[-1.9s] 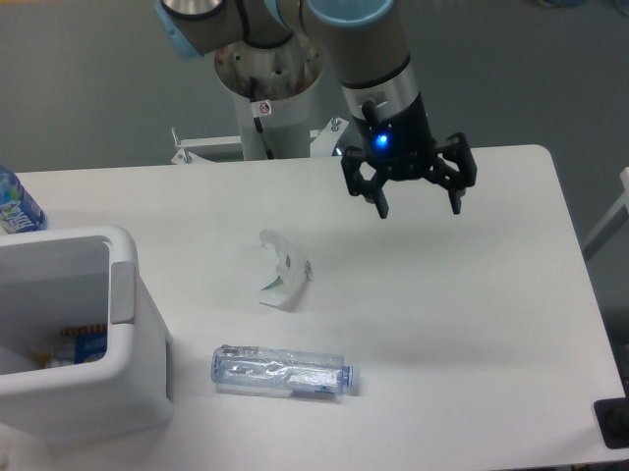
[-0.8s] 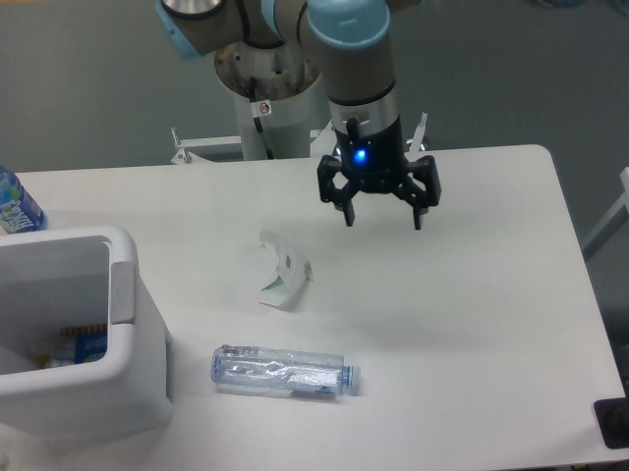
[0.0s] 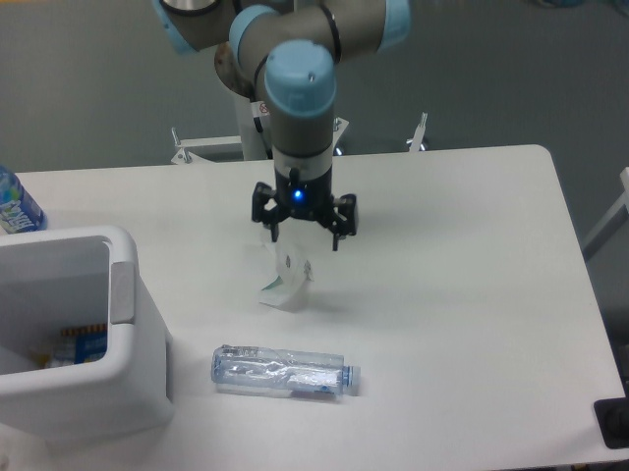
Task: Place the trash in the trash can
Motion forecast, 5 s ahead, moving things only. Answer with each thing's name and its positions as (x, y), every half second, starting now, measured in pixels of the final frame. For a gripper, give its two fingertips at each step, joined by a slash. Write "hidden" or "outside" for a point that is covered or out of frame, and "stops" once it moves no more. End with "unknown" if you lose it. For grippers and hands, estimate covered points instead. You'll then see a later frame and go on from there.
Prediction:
crumpled white wrapper: (285, 270) (285, 270) (285, 270) (293, 273) (296, 276) (294, 280) (285, 282) (173, 270) (98, 308) (63, 336) (72, 344)
gripper: (331, 246)/(275, 237) (313, 252)/(260, 245) (315, 259)/(263, 253) (318, 259)/(283, 258) (303, 265)/(303, 265) (305, 266)/(305, 266) (313, 260)/(313, 260) (214, 238)/(214, 238) (51, 256)/(51, 256) (86, 270)/outside (213, 277)/(131, 272)

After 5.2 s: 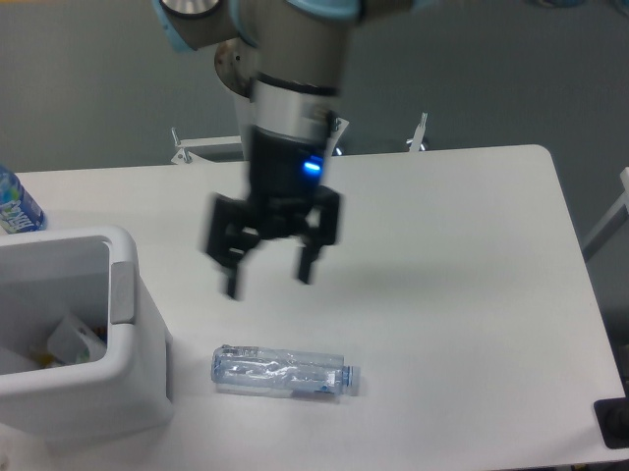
gripper: (300, 277)/(234, 290) (386, 290)/(345, 323) (391, 319)/(359, 358) (386, 344)/(362, 387) (378, 356)/(355, 400) (374, 360)/(353, 399) (361, 365)/(343, 396) (360, 365)/(342, 397) (356, 373)/(346, 390) (354, 376)/(348, 386) (361, 381)/(357, 387)

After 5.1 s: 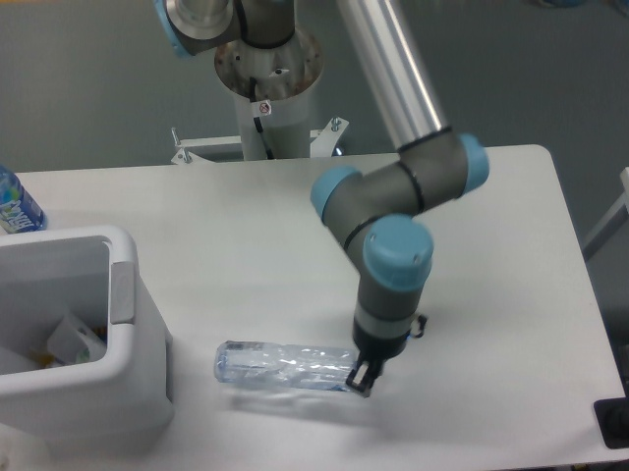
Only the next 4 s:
clear plastic bottle: (290, 366) (339, 329) (307, 287) (204, 276) (86, 272) (74, 292) (82, 313) (88, 329) hidden
gripper: (370, 380)/(366, 387) (451, 340)/(446, 346) (426, 284)/(417, 288) (281, 284)/(267, 287) (126, 302)/(110, 303) (73, 336)/(58, 335) (107, 335)/(9, 328) (223, 306)/(128, 313) (444, 248)/(367, 261)

